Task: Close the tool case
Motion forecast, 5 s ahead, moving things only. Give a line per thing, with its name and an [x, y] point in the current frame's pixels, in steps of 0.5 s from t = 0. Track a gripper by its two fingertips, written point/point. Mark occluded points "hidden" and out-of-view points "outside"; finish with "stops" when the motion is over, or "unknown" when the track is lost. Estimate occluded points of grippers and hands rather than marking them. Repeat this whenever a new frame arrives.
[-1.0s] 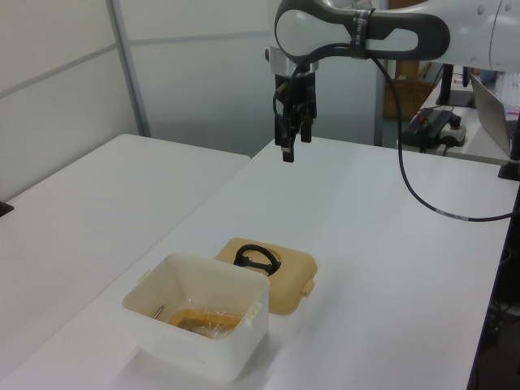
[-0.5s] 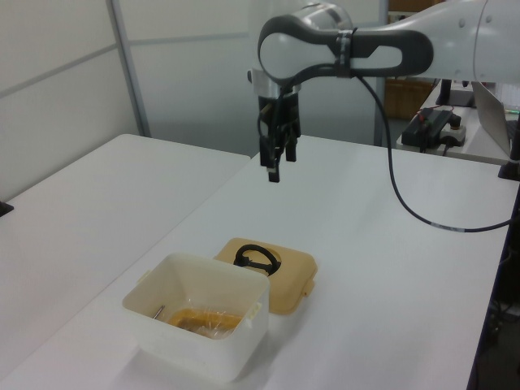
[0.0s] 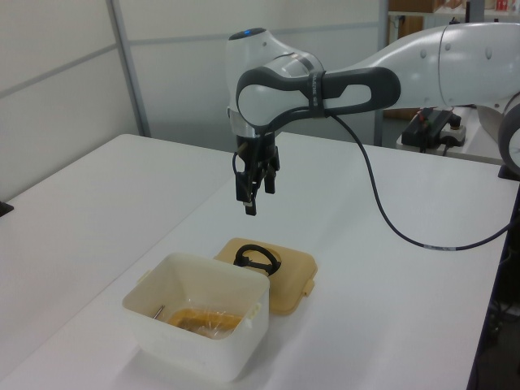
tan tool case lid with black handle: [261, 273] [261, 273] [261, 273] [261, 273] [261, 273] [261, 272] [263, 255] [269, 228] [268, 222] [251, 238] [233, 261]
gripper: [270, 194]/[252, 214] [266, 214]/[249, 236] [261, 229]/[245, 252] [261, 240]/[249, 258] [259, 249]/[254, 257] [257, 251]/[255, 254] [262, 231]/[260, 233] [269, 201]/[267, 204] [269, 192]/[267, 195] [250, 210]/[247, 213] [234, 232]/[231, 235]

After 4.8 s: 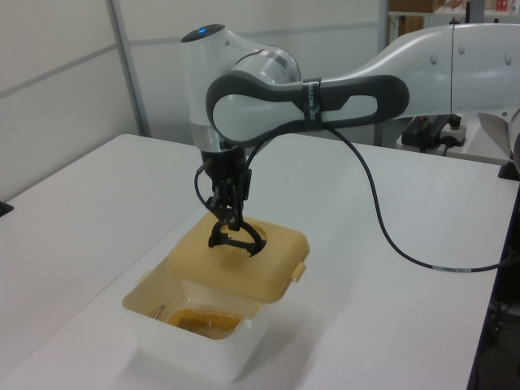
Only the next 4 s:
tan tool case lid with black handle: [238, 256] [224, 271] [212, 281] [202, 290] stops
gripper: [238, 225]/[235, 228] [225, 238]/[223, 241] [209, 253]/[206, 256] [203, 257]/[200, 260] [199, 261]/[194, 267] [204, 253]/[183, 275] [221, 236]/[194, 266] [246, 204]/[223, 232] [271, 174]/[251, 198]

